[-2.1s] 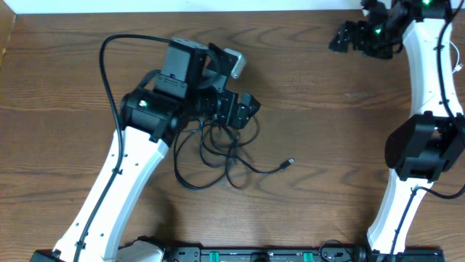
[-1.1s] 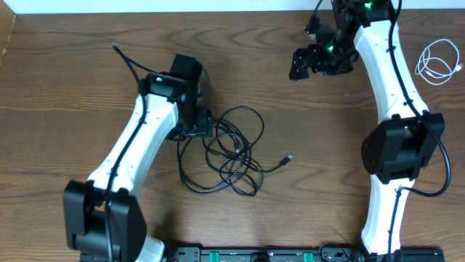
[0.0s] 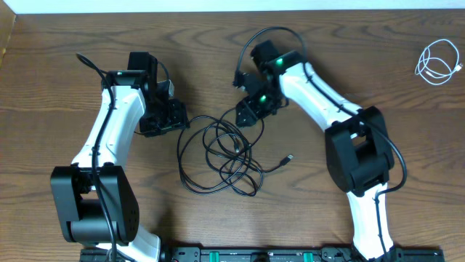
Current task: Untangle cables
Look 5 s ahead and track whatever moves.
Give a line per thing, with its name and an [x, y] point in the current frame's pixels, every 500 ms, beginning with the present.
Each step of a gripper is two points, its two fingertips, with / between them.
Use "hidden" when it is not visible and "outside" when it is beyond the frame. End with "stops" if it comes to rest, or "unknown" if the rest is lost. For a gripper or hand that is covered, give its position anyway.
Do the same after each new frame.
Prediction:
short black cable: [240, 154] [240, 155] [239, 155] [243, 132] [261, 92] [292, 95] [300, 97] [307, 99] [310, 100] [309, 99] [360, 104]
long black cable: [217, 156] [216, 156] [215, 157] [222, 142] [240, 115] [260, 120] [268, 125] [274, 130] [278, 134] [267, 136] [220, 121]
robot's left gripper: [166, 132]/[188, 126] [166, 131]/[188, 126] [166, 131]/[188, 126] [167, 130]/[188, 125] [167, 130]/[188, 125] [203, 117]/[219, 116] [255, 114]/[267, 122] [271, 104]/[289, 118] [283, 120]/[298, 133] [280, 124]/[281, 124] [203, 85]/[205, 85]
robot's right gripper: [238, 125]/[252, 116] [226, 129]/[235, 123] [229, 130]/[229, 130] [235, 74]/[235, 74] [278, 21]/[278, 21] [336, 17]/[336, 17] [342, 21]/[342, 21] [341, 27]/[341, 27] [341, 28]/[341, 28] [349, 28]/[349, 28] [422, 26]/[422, 26]

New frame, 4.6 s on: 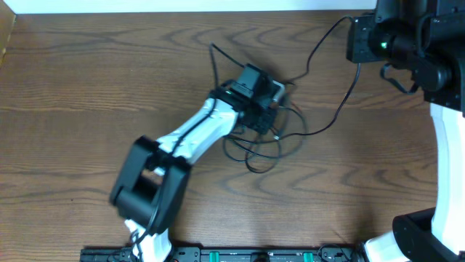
short black cable: [309, 98] [373, 106] [429, 99] [421, 84] [431, 108] [451, 128] [446, 141] [440, 149] stops
long black cable: [262, 135] [210, 118] [179, 108] [181, 110] [184, 111] [184, 111] [184, 111] [190, 111] [213, 119] [232, 128] [232, 127]
robot's left gripper: [267, 120]/[268, 121] [189, 87]/[190, 87] [164, 88]/[166, 88] [177, 92]/[179, 92] [181, 92]/[182, 92] [181, 92]/[182, 92] [181, 92]/[182, 92] [183, 92]/[185, 92] [219, 97]/[222, 97] [235, 107]/[254, 108] [158, 106]/[181, 97]
robot's right gripper: [355, 28]/[355, 28] [446, 30]/[446, 30] [455, 37]/[455, 37] [461, 12]/[461, 12] outside outside outside outside [397, 30]/[418, 44] [357, 38]/[382, 47] [290, 71]/[318, 72]

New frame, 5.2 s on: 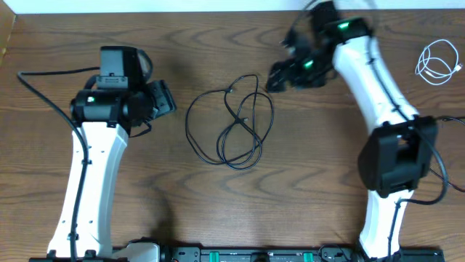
long black cable: [232, 127] [232, 127] [232, 127] [230, 132] [234, 122] [344, 83] [440, 47] [445, 44] [438, 93] stops
robot's left gripper: [148, 109]/[171, 99] [145, 109]/[168, 99] [145, 111]/[168, 101] [145, 112]/[168, 102] [145, 113]/[168, 102] [145, 113]/[168, 102] [145, 113]/[168, 102] [145, 112]/[168, 102] [145, 112]/[168, 102] [140, 114]/[173, 99] [140, 114]/[173, 99]
robot's right gripper: [267, 90]/[294, 87] [233, 105]/[263, 98] [229, 129]/[255, 123] [231, 136]/[246, 134] [248, 115]/[248, 115] [372, 11]/[372, 11] outside outside outside [447, 24]/outside [367, 44]/[412, 49]

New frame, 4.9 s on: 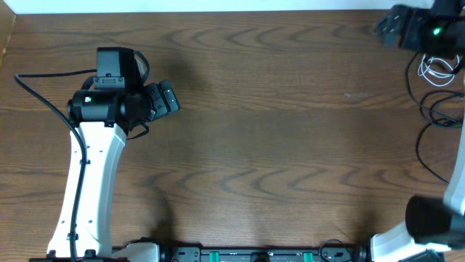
robot's left gripper: [140, 114]/[173, 99] [140, 114]/[173, 99] [140, 114]/[173, 99] [140, 115]/[173, 99] [140, 115]/[173, 99] [140, 115]/[173, 99] [140, 115]/[173, 99] [140, 115]/[173, 99] [140, 115]/[173, 99] [139, 114]/[173, 99] [100, 127]/[142, 112]
robot's right gripper: [375, 31]/[418, 39] [358, 66]/[407, 67] [354, 69]/[403, 70] [372, 123]/[424, 124] [379, 117]/[428, 123] [371, 128]/[415, 134] [361, 138]/[401, 143] [355, 142]/[393, 147] stops

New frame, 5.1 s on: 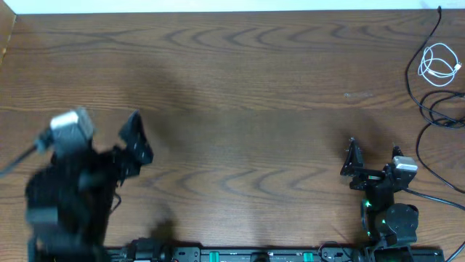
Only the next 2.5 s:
robot's left gripper: [91, 129]/[135, 116] [101, 136]/[143, 128] [119, 147]/[156, 140] [125, 152]/[161, 146] stops

